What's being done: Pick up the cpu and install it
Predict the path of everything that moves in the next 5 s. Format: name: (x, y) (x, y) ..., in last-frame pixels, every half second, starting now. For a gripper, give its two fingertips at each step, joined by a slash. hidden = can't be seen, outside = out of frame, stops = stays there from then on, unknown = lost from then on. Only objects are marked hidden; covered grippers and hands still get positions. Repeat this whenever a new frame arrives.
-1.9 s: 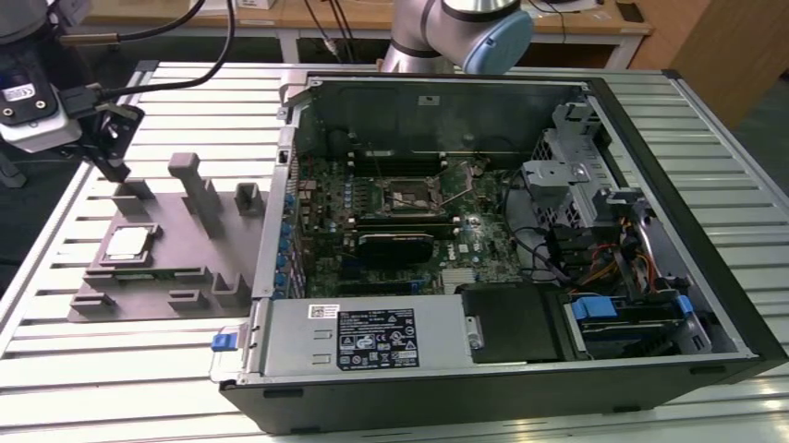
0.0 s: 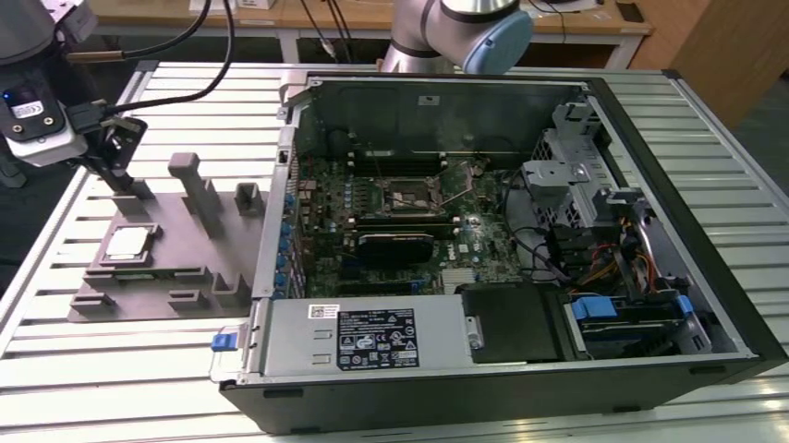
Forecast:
gripper: (126, 185)/(125, 185) (126, 187)/(126, 187) (127, 189)/(126, 189) (128, 191)/(127, 191) (129, 193)/(128, 193) (130, 195)/(130, 195) (131, 198)/(131, 198) (132, 199)/(131, 199) stops

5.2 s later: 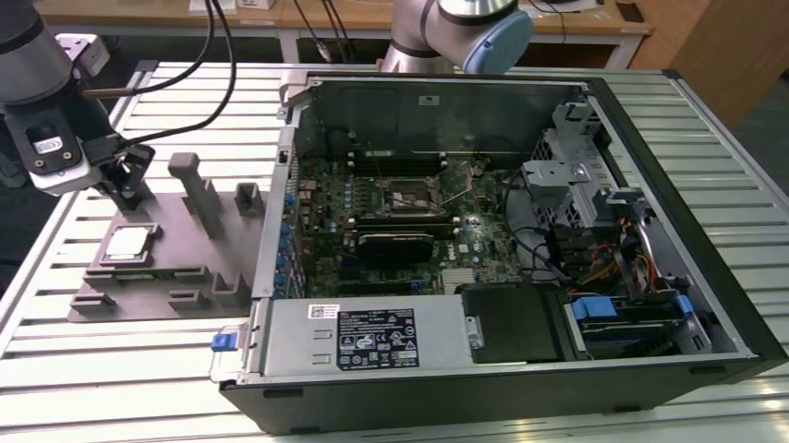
gripper: (134, 205)/(134, 205) (134, 207)/(133, 207) (132, 209)/(132, 209) (131, 210)/(131, 210) (130, 212)/(130, 212) (129, 213)/(128, 213) (126, 215)/(126, 215) (124, 216)/(124, 216) (123, 219)/(122, 219) stops

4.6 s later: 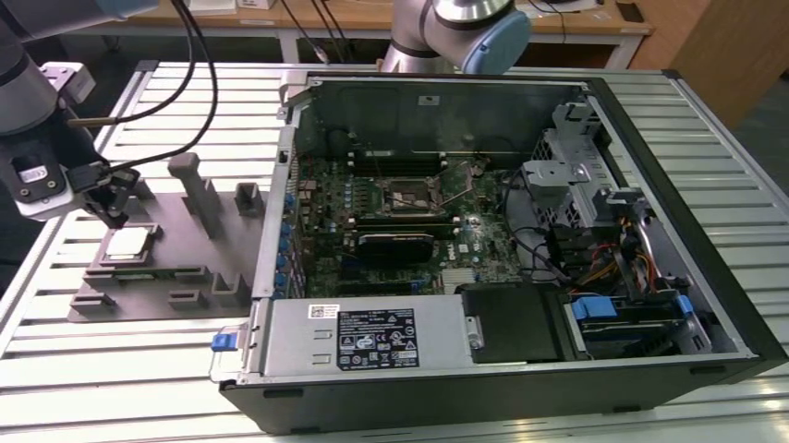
gripper: (122, 222)/(121, 222) (120, 224)/(120, 224) (119, 226)/(119, 226) (119, 228)/(118, 228) (119, 231)/(119, 231) (121, 232)/(121, 232) (123, 234)/(122, 234) (123, 234)/(123, 234) (124, 234)/(123, 234) (124, 235)/(123, 235) (133, 235)/(114, 234)

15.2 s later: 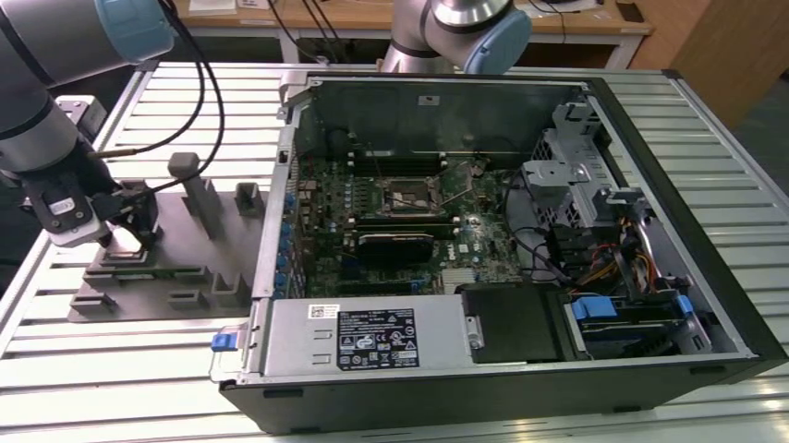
silver square CPU: (126, 239) (123, 236) (121, 233) (118, 230) (116, 227) (114, 224) (111, 221) (109, 219) (107, 216) (104, 213) (102, 210)
gripper: (149, 241)/(115, 241) (148, 239)/(113, 239) (146, 237)/(111, 237) (143, 233)/(108, 234) (141, 230)/(106, 231) (139, 227)/(103, 227) (137, 224)/(101, 224) (135, 221)/(98, 221) (133, 218)/(96, 219) (131, 215)/(94, 216) (128, 212)/(91, 213)

